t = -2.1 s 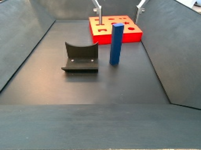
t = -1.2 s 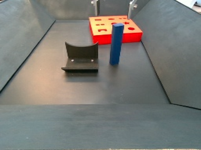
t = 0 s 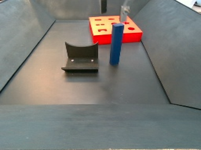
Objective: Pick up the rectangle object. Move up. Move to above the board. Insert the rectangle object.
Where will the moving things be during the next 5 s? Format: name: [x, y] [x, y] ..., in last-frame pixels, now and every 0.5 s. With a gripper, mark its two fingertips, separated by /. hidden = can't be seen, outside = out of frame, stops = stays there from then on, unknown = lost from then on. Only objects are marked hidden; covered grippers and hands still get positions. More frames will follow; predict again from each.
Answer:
blue rectangular peg: [117, 44] [116, 43] [115, 43] [115, 41] [116, 38] [117, 35] [117, 26] [116, 16] [116, 6] hidden hidden
gripper: [104, 14]/[122, 22] [105, 26]/[121, 35] [109, 30]/[119, 36] [110, 31]/[117, 35] [110, 31]/[118, 35] [112, 27]/[120, 31] [114, 6]/[123, 9] outside outside outside outside

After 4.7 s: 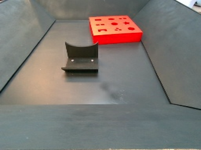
blue rectangular peg: hidden hidden hidden hidden hidden hidden [101, 2] [100, 4] [97, 5] [96, 5] [97, 6]

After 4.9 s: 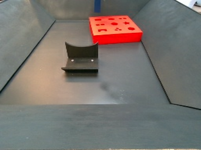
blue rectangular peg: [97, 6] [98, 7] [98, 8] [98, 9] [98, 9] [98, 9] [99, 10] [99, 10] [98, 11] [98, 11] [99, 13]
gripper: outside outside outside outside outside outside outside outside outside/[96, 2] [96, 0]/[97, 3] [96, 2]/[98, 5]

